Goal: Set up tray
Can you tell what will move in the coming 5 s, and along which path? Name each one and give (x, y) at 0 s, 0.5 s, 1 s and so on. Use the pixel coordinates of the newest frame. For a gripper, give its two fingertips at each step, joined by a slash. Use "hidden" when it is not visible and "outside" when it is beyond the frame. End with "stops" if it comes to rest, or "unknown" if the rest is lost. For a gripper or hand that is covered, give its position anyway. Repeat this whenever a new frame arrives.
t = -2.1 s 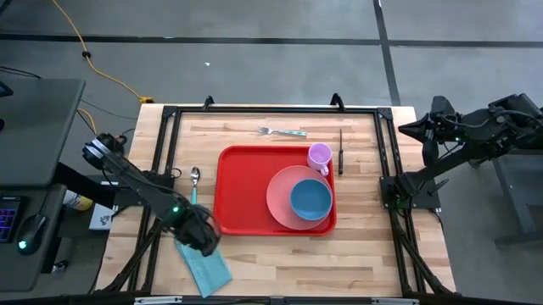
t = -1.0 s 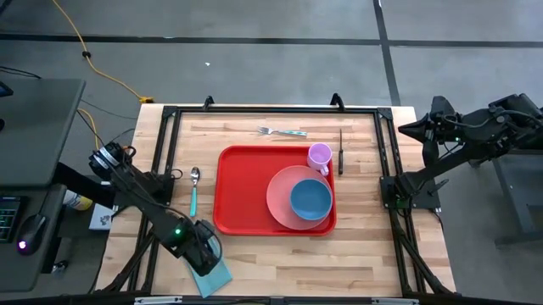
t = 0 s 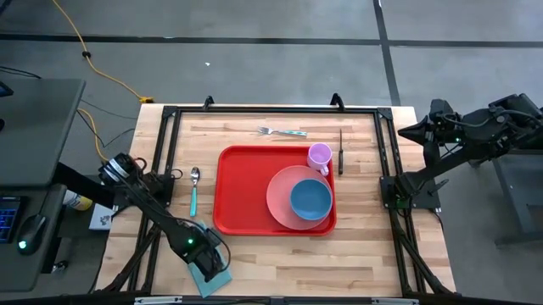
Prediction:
folded teal napkin: (203, 259) (203, 259) (203, 259) (205, 258) (206, 249) stops
robot's left gripper: (197, 252)/(209, 267) (195, 250)/(205, 264) (200, 250)/(209, 261) (201, 248)/(211, 257) (196, 238)/(210, 248) (179, 249)/(193, 256) (215, 253)/(227, 260) (212, 213)/(224, 221) (197, 197)/(207, 204) (203, 181)/(211, 185) (213, 174)/(220, 175)

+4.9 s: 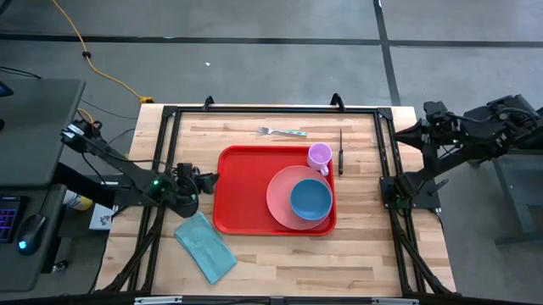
robot's left gripper: (213, 174)/(220, 175) (204, 192)/(212, 200) (180, 208)/(185, 218) (180, 208)/(185, 218) (182, 204)/(187, 215) (184, 203)/(188, 213) (190, 199)/(193, 211) (201, 201)/(203, 213) (205, 203)/(207, 214) (208, 204)/(210, 214) (210, 204)/(211, 215)
robot's right gripper: (390, 138)/(390, 138) (385, 141)/(385, 141) (380, 148)/(380, 148) (328, 189)/(328, 189) (266, 237)/(266, 237) (242, 253)/(242, 253) (222, 245)/(223, 245) (220, 259)/(220, 259) (222, 268)/(222, 268) (218, 270)/(218, 270) (219, 272)/(219, 272)

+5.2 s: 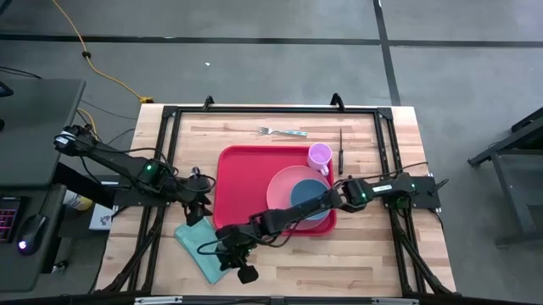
folded teal napkin: (205, 247) (205, 247) (205, 247) (212, 254) (218, 259) stops
robot's right gripper: (221, 271)/(221, 271) (226, 270)/(226, 270) (228, 263)/(228, 263) (241, 273)/(241, 273) (249, 279)/(249, 279) (234, 266)/(234, 266) (236, 261)/(236, 260) (235, 268)/(240, 258) (234, 269)/(238, 261) (235, 269)/(239, 262) (238, 267)/(238, 266)

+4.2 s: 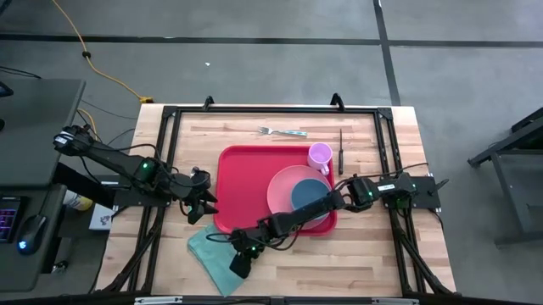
robot's left gripper: (217, 201)/(218, 212) (217, 201)/(218, 212) (217, 201)/(218, 212) (217, 202)/(217, 212) (217, 202)/(217, 213) (217, 202)/(217, 213) (217, 202)/(217, 213) (217, 202)/(217, 213) (216, 202)/(216, 213) (187, 194)/(191, 203) (181, 215)/(187, 224)
robot's right gripper: (234, 269)/(238, 260) (236, 268)/(238, 264) (238, 267)/(238, 266) (240, 270)/(245, 262) (242, 270)/(247, 262) (236, 274)/(241, 266) (236, 276)/(240, 269) (230, 276)/(234, 269) (229, 273)/(232, 264) (261, 197)/(265, 188) (320, 152)/(327, 139)

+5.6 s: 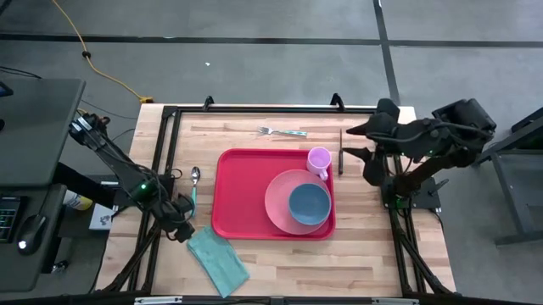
folded teal napkin: (218, 261) (218, 261) (219, 261) (220, 262) (223, 264) (222, 264) (212, 273) (214, 268) (232, 239) (237, 216) (235, 205)
robot's left gripper: (182, 229)/(190, 238) (184, 230)/(195, 239) (185, 235)/(196, 245) (190, 242)/(199, 252) (195, 247)/(203, 255) (201, 247)/(201, 248) (199, 258)/(199, 258) (189, 262)/(190, 262) (216, 233)/(216, 233) (217, 205)/(218, 206) (216, 191)/(216, 192)

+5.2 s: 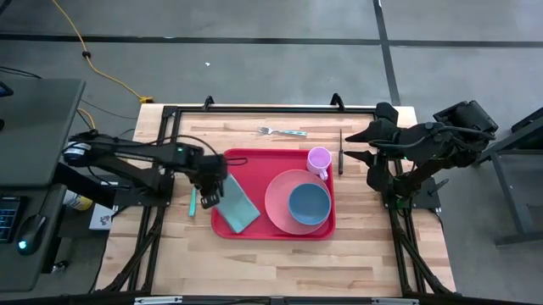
folded teal napkin: (234, 202) (234, 199) (235, 196) (238, 197) (243, 194) stops
robot's left gripper: (216, 193)/(216, 194) (215, 189)/(215, 190) (224, 177)/(224, 178) (229, 180)/(228, 181) (237, 173)/(237, 174) (236, 174)/(236, 174) (236, 174)/(236, 175) (237, 170)/(236, 175) (239, 162)/(237, 171) (249, 141)/(248, 150) (254, 92)/(257, 103)
robot's right gripper: (346, 153)/(348, 142) (346, 152)/(348, 141) (345, 150)/(347, 139) (345, 147)/(347, 137) (345, 145)/(347, 135) (345, 145)/(347, 135) (345, 146)/(347, 136) (344, 146)/(347, 136) (344, 146)/(347, 136) (345, 144)/(348, 134) (344, 131)/(348, 122)

